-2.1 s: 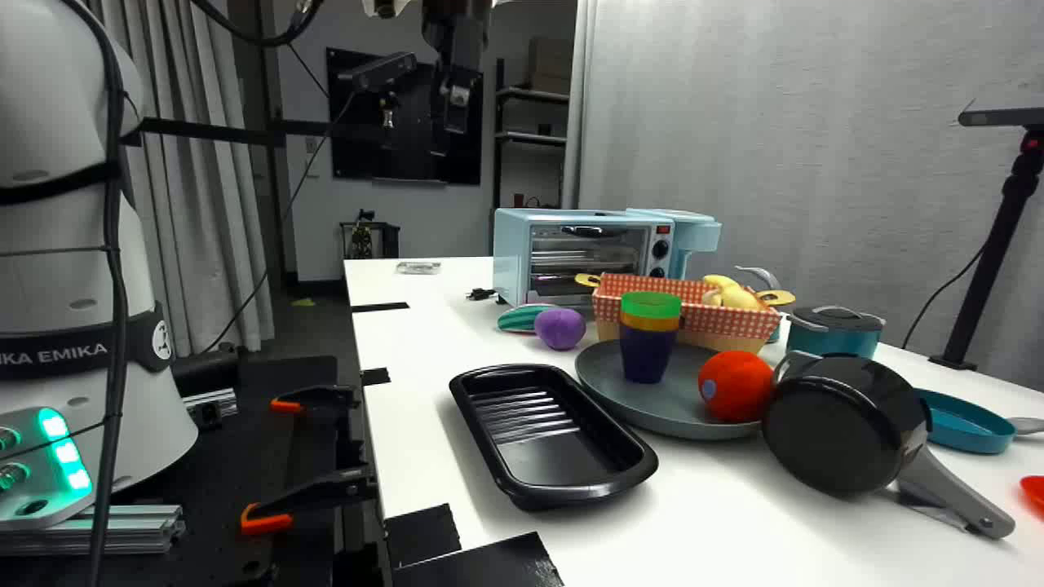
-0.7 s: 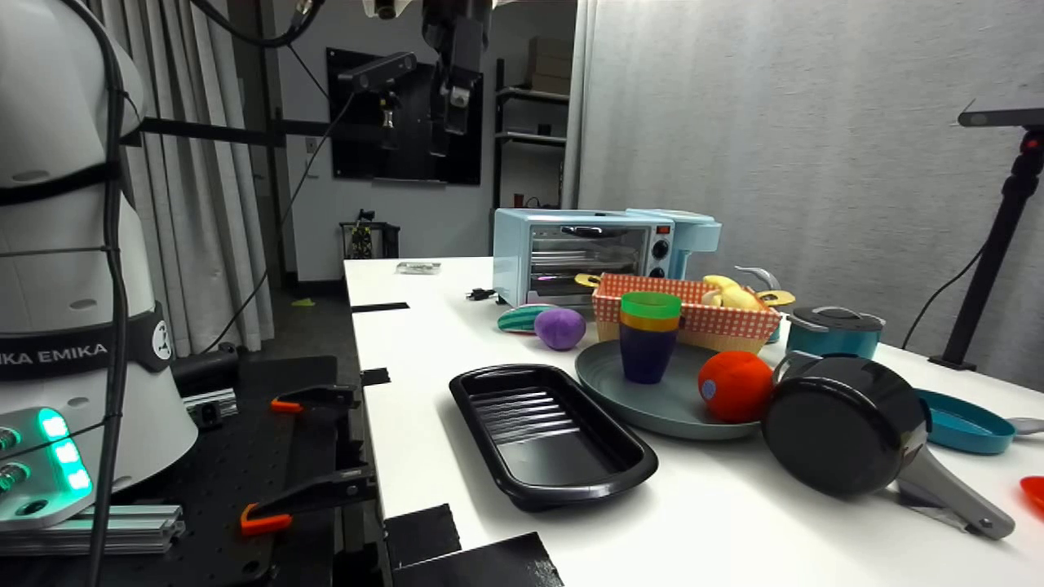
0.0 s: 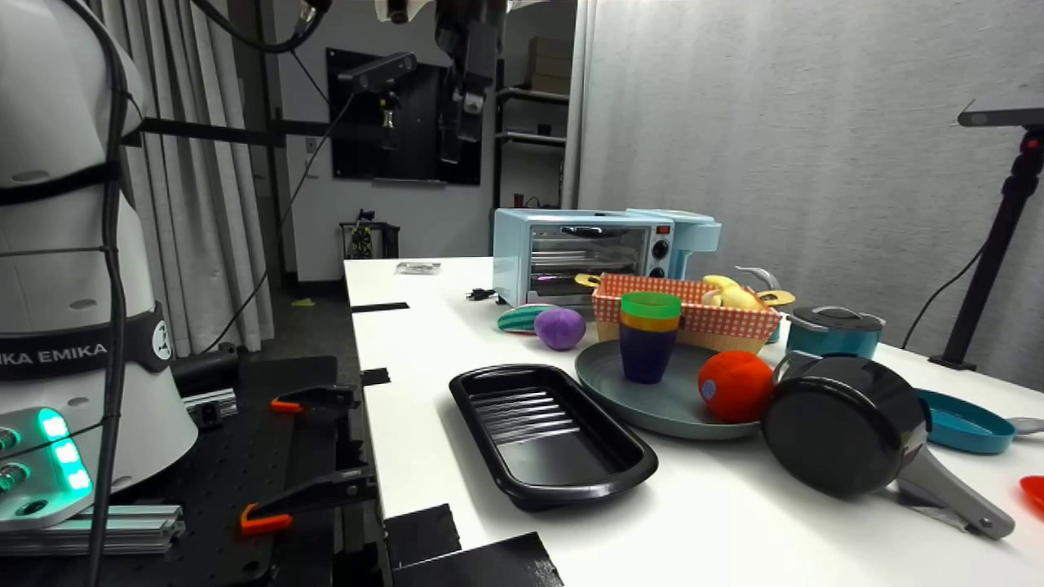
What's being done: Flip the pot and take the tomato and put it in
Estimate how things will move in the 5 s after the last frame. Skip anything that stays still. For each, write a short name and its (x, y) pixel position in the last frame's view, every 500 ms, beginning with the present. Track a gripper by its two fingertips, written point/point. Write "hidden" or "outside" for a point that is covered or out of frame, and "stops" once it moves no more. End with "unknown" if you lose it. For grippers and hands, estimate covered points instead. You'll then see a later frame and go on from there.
gripper: (469, 138)/(453, 160) (530, 153)/(508, 171) (590, 173)/(562, 185) (601, 178)/(571, 189) (601, 200)/(572, 207) (647, 235)/(616, 238) (721, 263)/(689, 264) (771, 280)/(741, 280) (776, 279)/(755, 283) (799, 299)/(779, 302) (799, 301)/(779, 303)

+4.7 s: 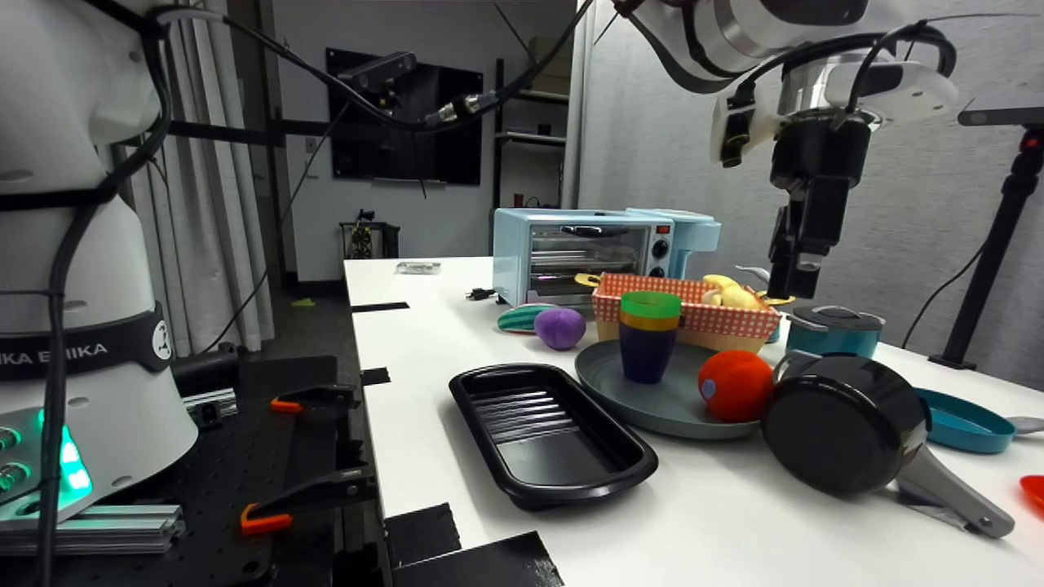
gripper: (800, 299)/(780, 301) (802, 302)/(782, 303) (813, 302)/(794, 304) (814, 303)/(796, 305) (812, 305)/(794, 307) (843, 309)/(821, 310) (881, 337)/(856, 336) (880, 365)/(856, 363) (883, 367)/(858, 366) (878, 371)/(855, 371) (876, 379)/(865, 379)

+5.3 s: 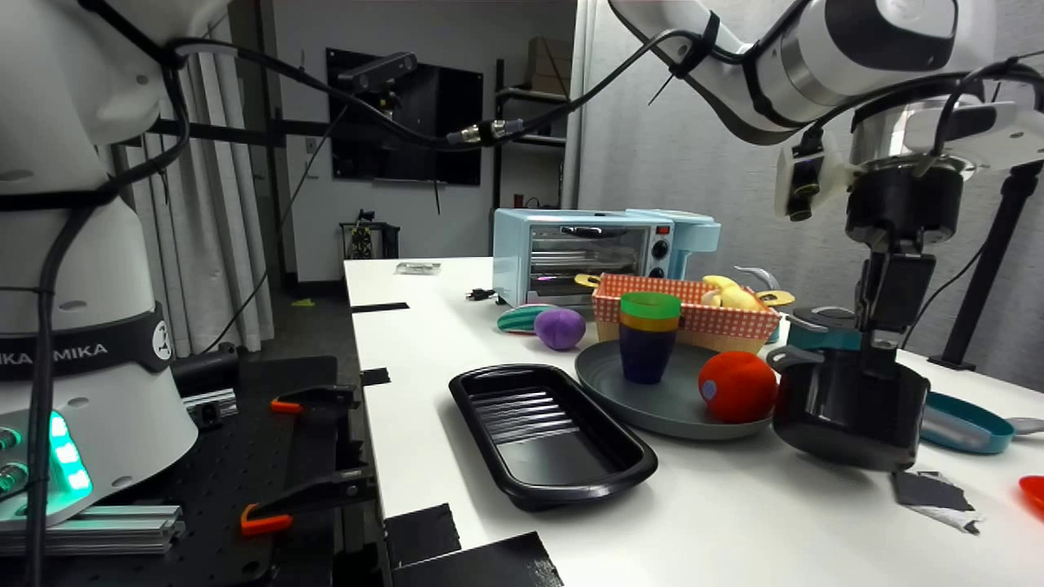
black pot with gray handles: (856, 411) (883, 431) (887, 445) (880, 454) stops
gripper: (879, 377)/(875, 378) (896, 411)/(895, 411) (900, 427)/(898, 427) (890, 431)/(876, 429) (923, 362)/(901, 361) (893, 294)/(868, 292) (789, 280)/(770, 275) (726, 281)/(714, 274) (705, 284)/(696, 275) (713, 297)/(702, 285) (713, 296)/(703, 285)

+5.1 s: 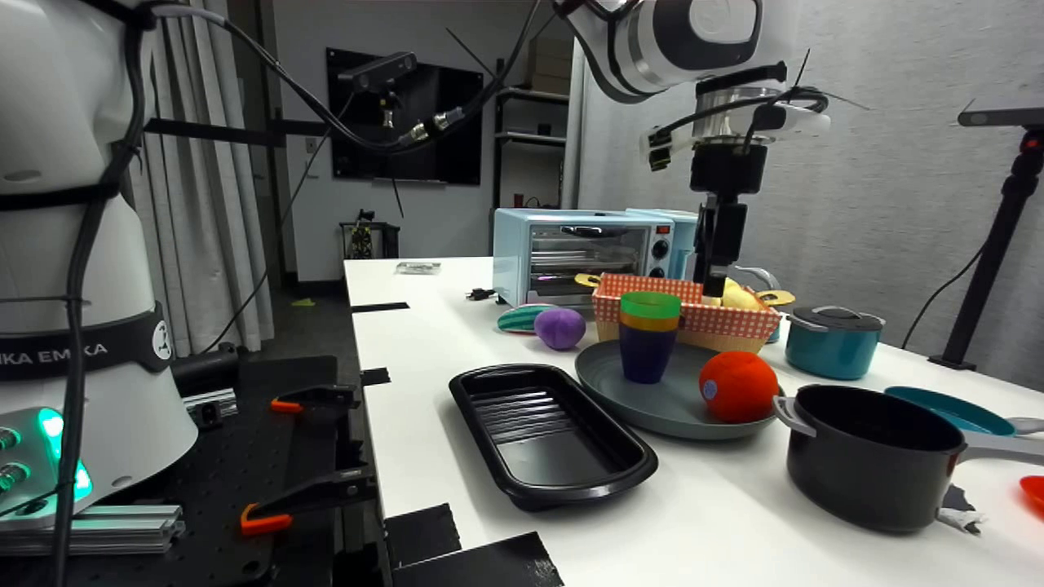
red plush tomato: (737, 386) (737, 386) (737, 386) (737, 386) (737, 386) (741, 385) (749, 380) (759, 375) (790, 355) (822, 335) (865, 339)
gripper: (713, 296)/(703, 285) (715, 301)/(704, 288) (729, 316)/(720, 302) (755, 340)/(747, 325) (767, 373)/(760, 356) (756, 373)/(749, 356) (749, 380)/(746, 372) (772, 368)/(771, 365) (826, 314)/(825, 312) (838, 314)/(838, 312) (876, 334)/(877, 331)

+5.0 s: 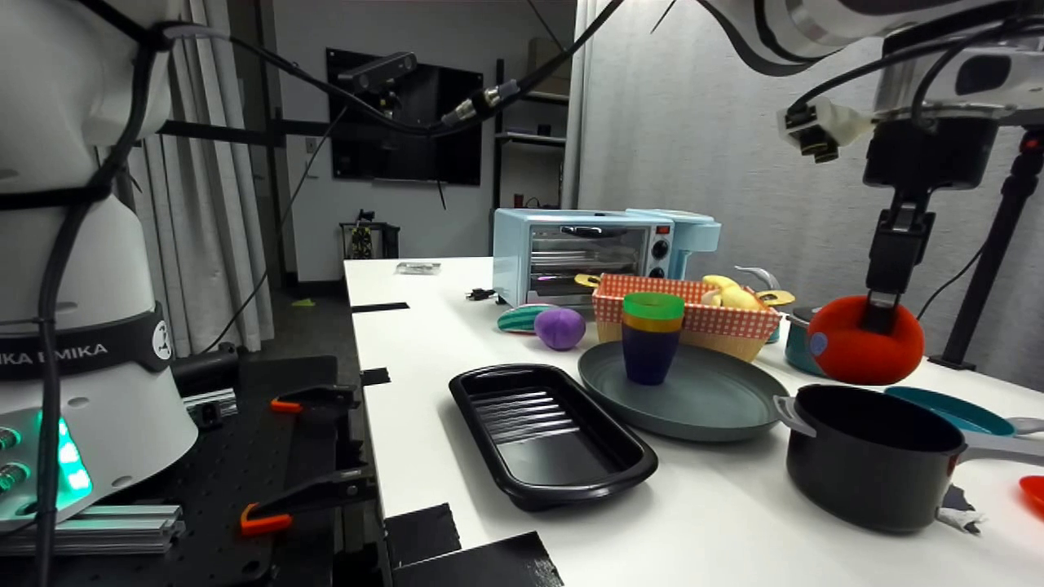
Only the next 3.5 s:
red plush tomato: (865, 339) (912, 345) (920, 359) (884, 410) (863, 440) stops
gripper: (876, 334)/(877, 331) (926, 339)/(928, 337) (932, 351)/(935, 348) (919, 352)/(933, 341) (929, 318)/(945, 306) (882, 256)/(880, 247) (765, 222)/(757, 214) (689, 211)/(682, 201)

